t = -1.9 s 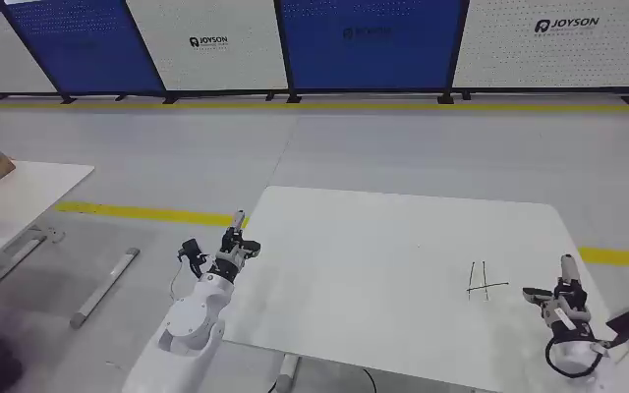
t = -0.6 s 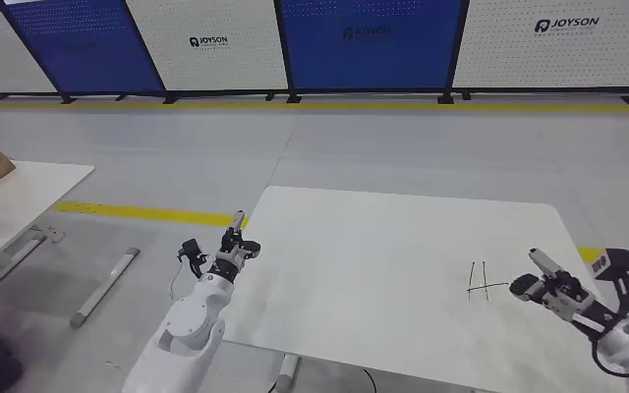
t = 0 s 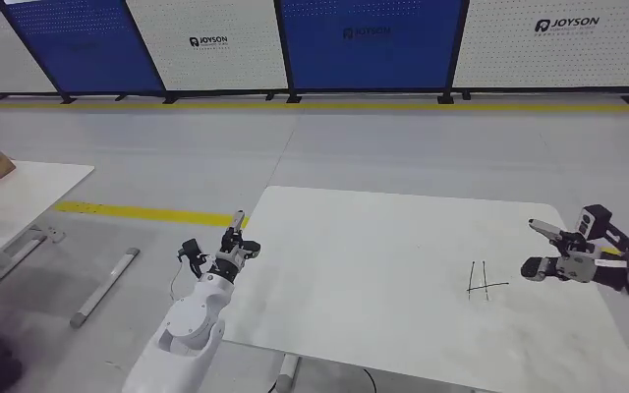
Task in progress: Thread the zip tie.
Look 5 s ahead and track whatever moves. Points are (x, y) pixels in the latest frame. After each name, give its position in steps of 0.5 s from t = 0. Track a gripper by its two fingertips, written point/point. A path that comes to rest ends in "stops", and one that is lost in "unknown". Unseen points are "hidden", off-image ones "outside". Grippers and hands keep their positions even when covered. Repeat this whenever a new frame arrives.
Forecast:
robot's right gripper: (532, 221)/(520, 268) (516, 227)/(507, 279) (512, 241)/(517, 282) (508, 248)/(519, 286) (513, 258)/(518, 287) (500, 256)/(507, 288) (495, 259)/(505, 290) (492, 259)/(505, 289) (491, 258)/(505, 289) (494, 265)/(503, 288) (493, 271)/(498, 284)

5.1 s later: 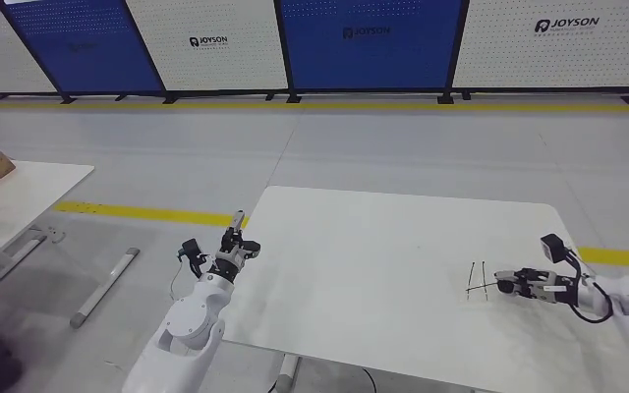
black zip tie: (486, 285) (489, 284) (498, 271) (483, 269) (455, 254) (451, 254) (434, 254) (416, 254) (403, 255) (393, 258) (383, 261)
robot's left gripper: (253, 243)/(240, 210) (253, 243)/(240, 210) (253, 243)/(240, 210) (253, 243)/(240, 210) (253, 243)/(240, 210) (270, 244)/(266, 217) (293, 254)/(304, 231) (341, 269)/(354, 252) (350, 272)/(363, 251) (364, 283)/(375, 259) (374, 280)/(378, 251)
robot's right gripper: (493, 273)/(497, 283) (498, 276)/(498, 276) (511, 263)/(511, 264) (501, 263)/(501, 263) (469, 247)/(469, 247) (469, 247)/(469, 247) (469, 247)/(469, 247) (422, 245)/(422, 245) (416, 247)/(416, 247) (401, 252)/(401, 253) (390, 256)/(390, 257)

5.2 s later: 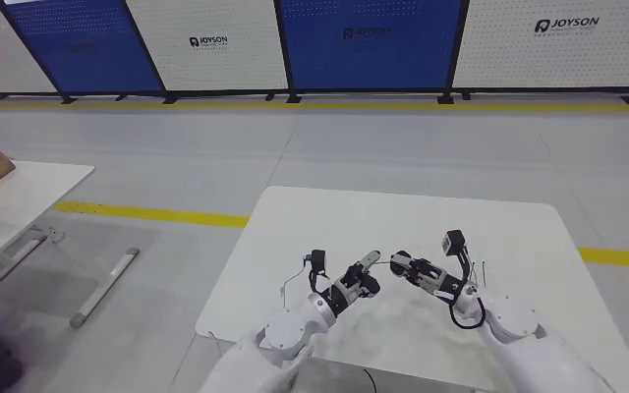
black zip tie: (379, 262) (379, 262) (379, 262) (379, 262) (379, 262) (379, 262) (379, 261) (379, 261) (362, 253) (358, 249) (338, 231)
robot's left gripper: (374, 280)/(378, 250) (378, 272)/(376, 240) (376, 270)/(376, 239) (378, 259)/(380, 247) (381, 258)/(381, 257) (379, 265)/(383, 252) (381, 260)/(381, 260) (382, 259)/(382, 259) (364, 250)/(364, 250) (361, 245)/(361, 245) (337, 226)/(337, 226)
robot's right gripper: (390, 256)/(390, 257) (390, 256)/(390, 257) (390, 256)/(390, 257) (390, 256)/(390, 257) (390, 256)/(390, 257) (390, 256)/(390, 257) (390, 256)/(390, 257) (390, 257)/(390, 259) (436, 242)/(419, 266) stops

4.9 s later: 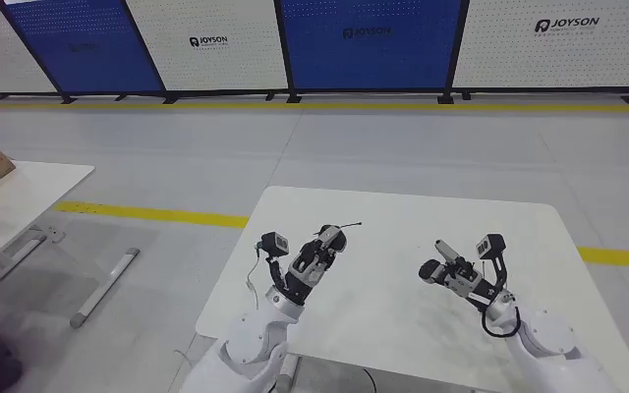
black zip tie: (337, 228) (340, 244) (342, 240) (343, 236) (348, 244) (352, 252) (357, 260) (368, 272) (377, 278) (374, 272) (374, 272)
robot's left gripper: (338, 225)/(338, 225) (342, 240)/(342, 240) (352, 250)/(352, 250) (345, 232)/(345, 232) (344, 233)/(344, 233) (360, 252)/(360, 252) (361, 257)/(361, 257) (376, 273)/(376, 273) (382, 273)/(382, 273) (377, 269)/(377, 269) (377, 269)/(377, 269)
robot's right gripper: (438, 242)/(420, 266) (438, 242)/(420, 266) (438, 242)/(420, 266) (438, 242)/(420, 266) (438, 242)/(420, 266) (438, 242)/(420, 266) (438, 242)/(420, 266) (438, 242)/(420, 266) (438, 242)/(420, 266) (437, 242)/(420, 267) (453, 237)/(454, 260)

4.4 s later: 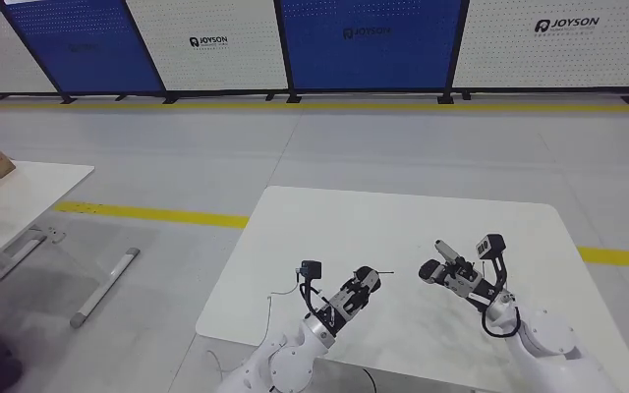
robot's right gripper: (438, 242)/(420, 266) (448, 239)/(440, 259) (452, 235)/(458, 264) (465, 238)/(494, 255) (447, 248)/(487, 262) (445, 251)/(491, 259) (445, 255)/(501, 260) (442, 264)/(497, 268) (437, 268)/(490, 273) (448, 274)/(490, 279) (456, 278)/(487, 283)

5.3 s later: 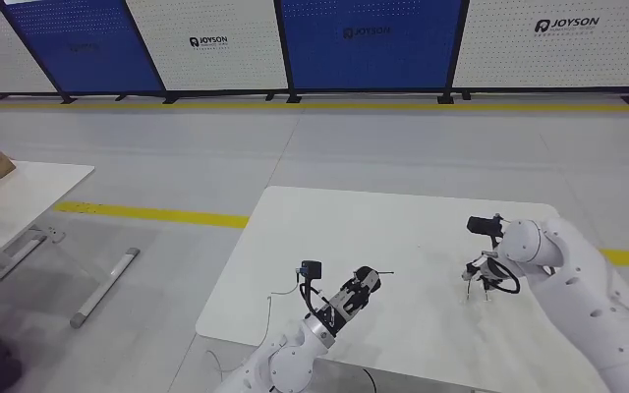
black zip tie: (470, 280) (470, 280) (470, 280) (472, 279) (472, 273) (471, 270) (474, 267) (471, 256) (469, 251) (460, 243) (453, 237)
robot's right gripper: (459, 277)/(484, 282) (460, 277)/(482, 281) (458, 278)/(479, 282) (469, 282)/(470, 282) (468, 279)/(468, 279) (464, 264)/(464, 264) (472, 271)/(473, 272) (471, 266)/(472, 266) (465, 249)/(466, 249) (460, 247)/(460, 247) (448, 233)/(449, 233)

